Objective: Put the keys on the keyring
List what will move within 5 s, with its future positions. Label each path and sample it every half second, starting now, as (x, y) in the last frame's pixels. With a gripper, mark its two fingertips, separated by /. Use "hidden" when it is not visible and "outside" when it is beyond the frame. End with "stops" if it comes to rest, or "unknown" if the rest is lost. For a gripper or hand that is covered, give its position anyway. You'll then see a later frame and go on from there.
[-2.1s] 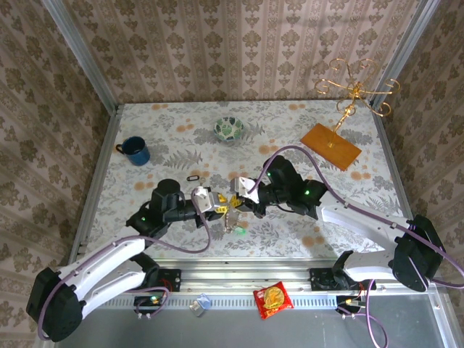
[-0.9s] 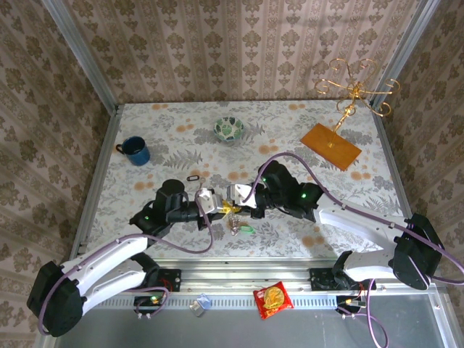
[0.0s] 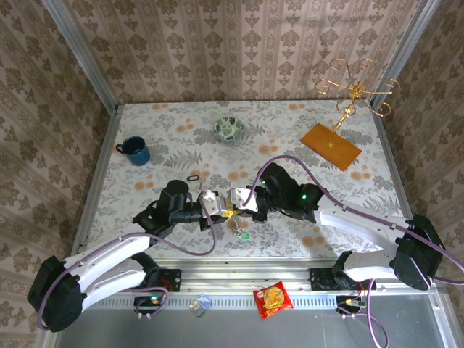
metal keyring holder with yellow grip: (234, 221) (234, 221) (234, 222) (235, 223) (236, 223) (236, 222) (237, 222) (236, 219) (233, 210) (212, 197) (181, 187)
key with green tag: (244, 235) (243, 235) (243, 236) (244, 236) (244, 236) (245, 236) (245, 236) (245, 235) (241, 223) (220, 214) (184, 207)
robot's left gripper: (232, 207)/(233, 212) (233, 210)/(233, 211) (233, 210)/(233, 211) (234, 210)/(234, 210) (234, 211)/(234, 211) (234, 211)/(234, 211) (235, 209)/(235, 211) (234, 209)/(234, 209) (229, 198)/(229, 198) (207, 184)/(207, 184) (169, 175)/(169, 175)
robot's right gripper: (234, 210)/(234, 209) (237, 213)/(237, 205) (246, 213)/(246, 205) (242, 214)/(242, 207) (240, 214)/(240, 208) (239, 211)/(239, 211) (237, 212)/(237, 211) (238, 209)/(238, 205) (251, 192)/(256, 183) (235, 177)/(242, 171) (211, 169)/(219, 165)

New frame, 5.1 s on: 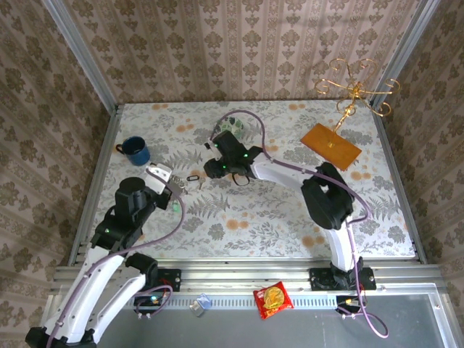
metal keyring holder with yellow grip: (175, 185) (173, 186) (173, 187) (179, 188) (189, 190) (198, 192) (205, 195) (210, 197) stops
key with green tag: (175, 206) hidden hidden hidden hidden (210, 205) (211, 208) (212, 211) stops
key with black tag: (196, 180) (196, 180) (197, 180) hidden hidden hidden hidden (253, 210) stops
robot's left gripper: (165, 175)/(166, 176) (162, 179)/(162, 179) (162, 181)/(162, 181) (162, 181)/(162, 181) (172, 181)/(172, 181) (191, 181)/(191, 181) (201, 186)/(201, 186) stops
robot's right gripper: (208, 169)/(216, 166) (198, 177)/(206, 173) (197, 176)/(204, 173) (200, 175)/(201, 174) (224, 185)/(225, 185) (256, 207)/(257, 206) (254, 202)/(254, 202) (248, 197)/(248, 197) (244, 195)/(250, 193) (244, 198)/(251, 194) (239, 197)/(245, 194)

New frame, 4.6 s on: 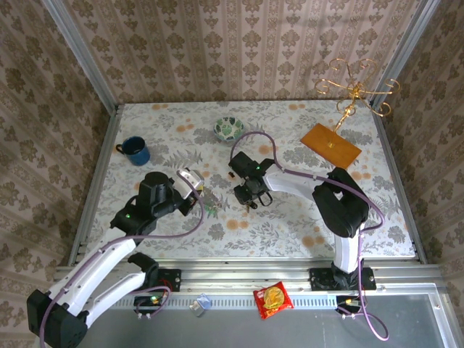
metal keyring holder with yellow grip: (210, 197) (207, 198) (207, 198) (207, 198) (207, 199) (207, 199) (207, 199) (207, 199) (207, 199) (218, 205) (223, 209)
key with green tag: (211, 211) (208, 212) (208, 212) (208, 212) (208, 212) (208, 212) (208, 212) (208, 212) (208, 211) (221, 217) (225, 221)
key with black tag: (252, 207) (252, 207) (252, 207) (252, 207) (252, 207) (252, 208) (252, 209) (252, 209) hidden (238, 201) (234, 200)
robot's left gripper: (201, 186)/(201, 186) (199, 186)/(199, 186) (199, 186)/(199, 186) (199, 186)/(199, 186) (199, 186)/(199, 186) (199, 186)/(199, 186) (199, 186)/(199, 186) (199, 186)/(199, 186) (200, 187)/(200, 187) (210, 190)/(210, 191) (219, 197)/(219, 198)
robot's right gripper: (242, 198)/(249, 194) (241, 199)/(246, 195) (241, 198)/(246, 195) (243, 199)/(245, 197) (246, 198)/(246, 198) (247, 200)/(249, 198) (248, 201)/(250, 199) (248, 201)/(250, 200) (248, 192)/(249, 192) (239, 192)/(240, 191) (233, 194)/(233, 194)

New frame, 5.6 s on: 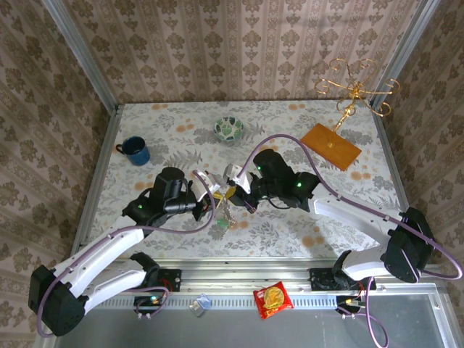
robot's right gripper: (226, 197)/(227, 197) (226, 195)/(226, 195) (228, 192)/(228, 192) (228, 189)/(228, 189) (228, 189)/(228, 189) (226, 191)/(229, 188) (235, 191)/(239, 182) (232, 200)/(233, 191) (229, 198)/(229, 197) (231, 200)/(231, 199) (229, 202)/(229, 201)

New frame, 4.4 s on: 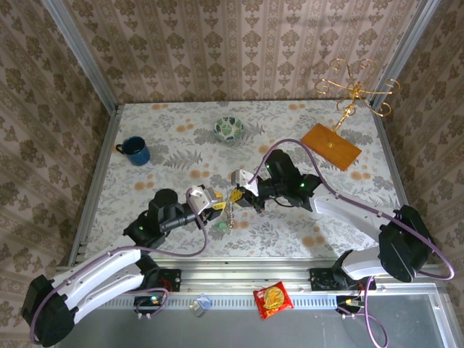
robot's left gripper: (222, 196)/(225, 203) (225, 199)/(226, 203) (226, 202)/(226, 202) (226, 202)/(226, 202) (226, 201)/(226, 201) (225, 201)/(225, 201) (227, 202)/(227, 202) (230, 203)/(230, 203) (232, 202)/(232, 202) (232, 201)/(232, 201) (228, 198)/(231, 207)
robot's right gripper: (231, 200)/(231, 199) (230, 201)/(229, 201) (228, 204)/(228, 197) (235, 204)/(236, 196) (232, 202)/(232, 201) (230, 202)/(230, 202) (236, 202)/(238, 194) (239, 199)/(240, 190) (236, 204)/(237, 196) stops

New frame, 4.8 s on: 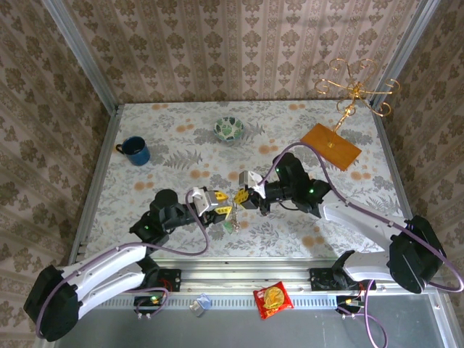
robot's right gripper: (235, 201)/(235, 200) (236, 203)/(236, 202) (237, 205)/(236, 202) (238, 206)/(238, 198) (237, 205)/(238, 197) (239, 199)/(243, 196) (239, 202)/(239, 202) (238, 204)/(238, 203) (242, 201)/(245, 194) (241, 203)/(242, 196) (237, 203)/(238, 197)

